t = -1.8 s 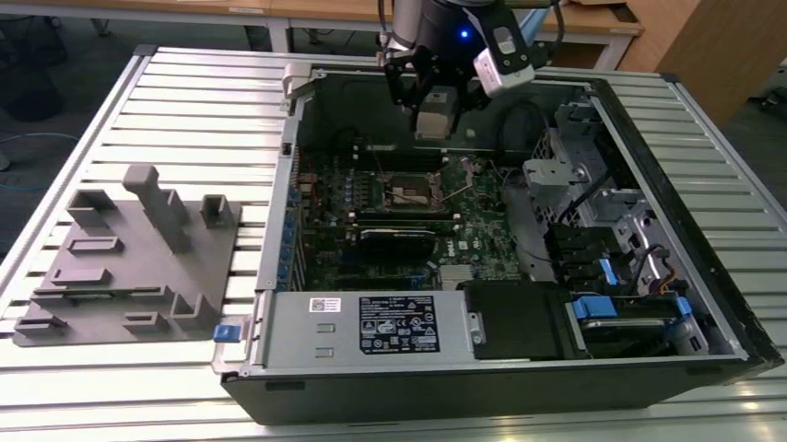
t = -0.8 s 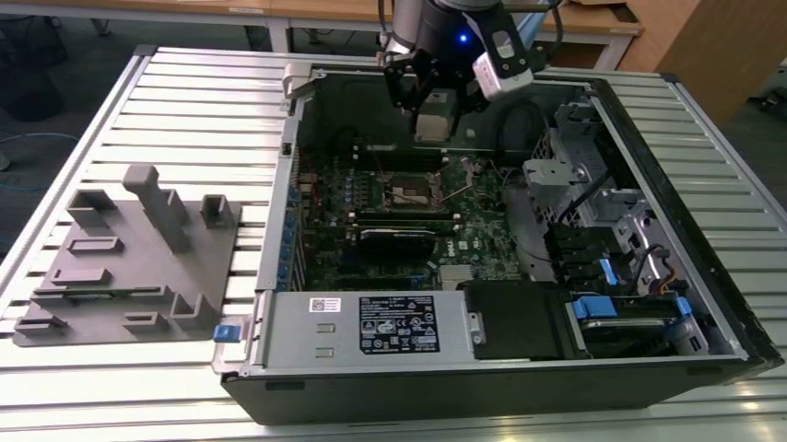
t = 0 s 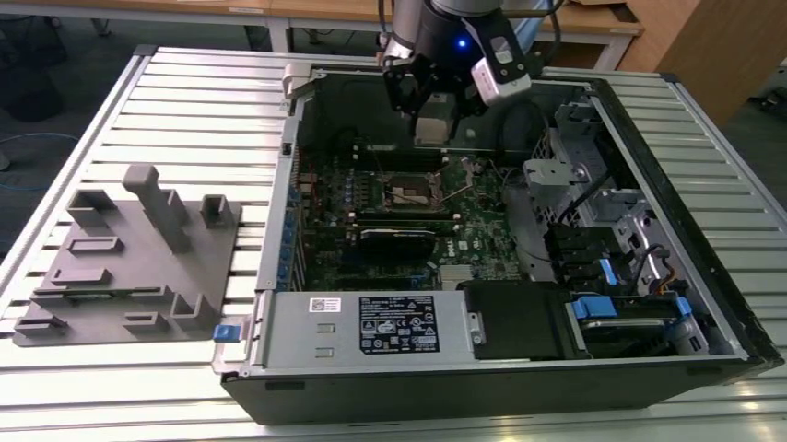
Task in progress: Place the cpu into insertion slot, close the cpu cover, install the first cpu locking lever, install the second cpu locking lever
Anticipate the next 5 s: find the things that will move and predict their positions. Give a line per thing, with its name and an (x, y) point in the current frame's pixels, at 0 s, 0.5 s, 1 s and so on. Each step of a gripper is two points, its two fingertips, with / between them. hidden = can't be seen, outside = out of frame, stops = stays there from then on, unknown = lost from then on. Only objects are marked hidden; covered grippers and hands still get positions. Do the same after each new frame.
square silver CPU: (430, 131) (430, 132) (430, 133) (430, 134) (430, 135) (430, 136) (430, 136) (429, 138) (429, 141) (429, 145) (428, 150)
gripper: (447, 144)/(414, 144) (446, 146)/(414, 145) (446, 147)/(414, 146) (446, 148)/(414, 147) (446, 149)/(414, 148) (445, 149)/(414, 148) (445, 149)/(414, 148) (445, 150)/(414, 149) (445, 153)/(413, 152) (444, 157)/(413, 156) (444, 161)/(413, 160)

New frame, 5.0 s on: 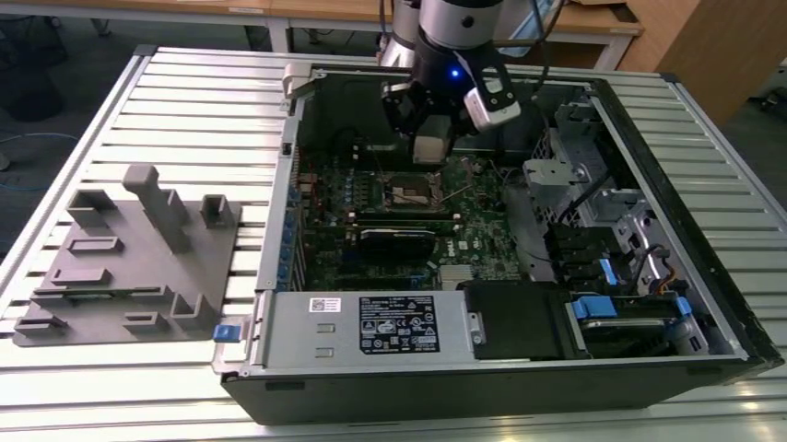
square silver CPU: (428, 150) (426, 153) (425, 156) (423, 159) (421, 163) (420, 167) (418, 171) (416, 174) (415, 177) stops
gripper: (444, 161)/(413, 160) (443, 164)/(412, 164) (440, 167)/(410, 167) (438, 171)/(408, 171) (436, 174)/(406, 174) (435, 178)/(405, 178) (433, 181)/(404, 181) (431, 184)/(402, 184) (429, 187)/(400, 187) stops

